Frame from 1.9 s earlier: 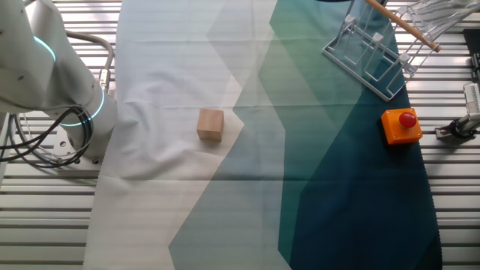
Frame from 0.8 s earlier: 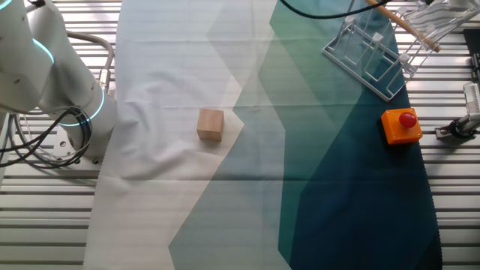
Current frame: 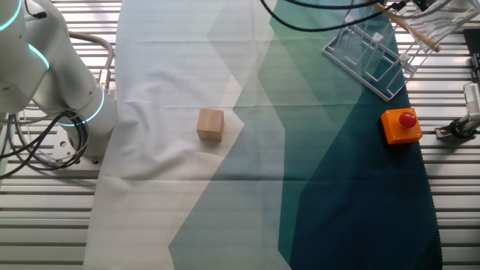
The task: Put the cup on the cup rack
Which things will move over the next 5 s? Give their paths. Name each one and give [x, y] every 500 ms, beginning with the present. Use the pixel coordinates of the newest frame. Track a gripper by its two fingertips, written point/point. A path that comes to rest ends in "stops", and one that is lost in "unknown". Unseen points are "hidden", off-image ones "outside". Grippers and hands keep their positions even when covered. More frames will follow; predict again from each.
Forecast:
clear plastic cup: [439, 16] [439, 16] [440, 16] [440, 18] [440, 19] [440, 21] [440, 24] [440, 24] [440, 25] stops
gripper: outside outside outside outside outside outside outside/[412, 0] outside/[411, 1] outside/[410, 2] [405, 1]/[409, 4] [403, 2]/[406, 5]

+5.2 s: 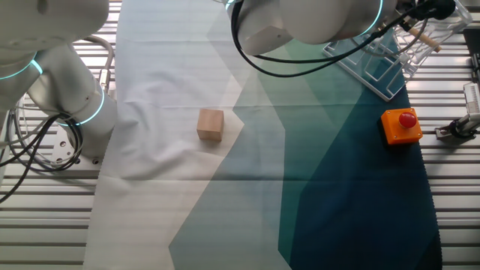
clear plastic cup: [438, 29] [437, 30] [436, 32] [436, 32] [436, 32] [435, 32] [434, 32] [434, 32] [431, 38] stops
gripper: [404, 2]/[407, 6] [402, 5]/[405, 8] [401, 8]/[405, 11] [401, 10]/[405, 13] [401, 10]/[404, 13] [402, 10]/[405, 13] [401, 10]/[405, 13] [401, 11]/[404, 14] [399, 16]/[403, 19] stops

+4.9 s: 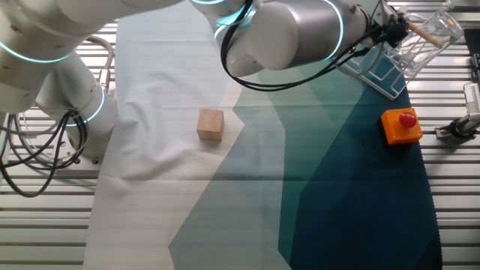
clear plastic cup: [429, 40] [429, 40] [428, 40] [426, 43] [407, 64] stops
gripper: [398, 19]/[401, 22] [398, 19]/[401, 22] [398, 19]/[401, 22] [398, 19]/[401, 22] [397, 18]/[403, 23] [396, 18]/[403, 23] [394, 15]/[406, 25] [394, 14]/[406, 24] [394, 8]/[406, 19] [387, 12]/[399, 23] [377, 24]/[386, 32]

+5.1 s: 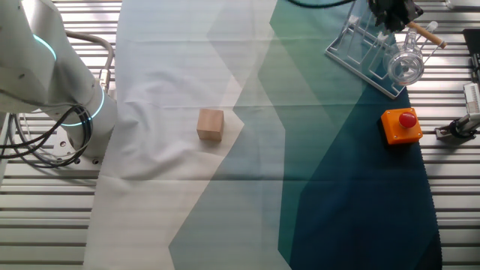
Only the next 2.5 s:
gripper: [376, 26]/[383, 34] [354, 48]/[360, 55] [340, 69]/[345, 77] stops

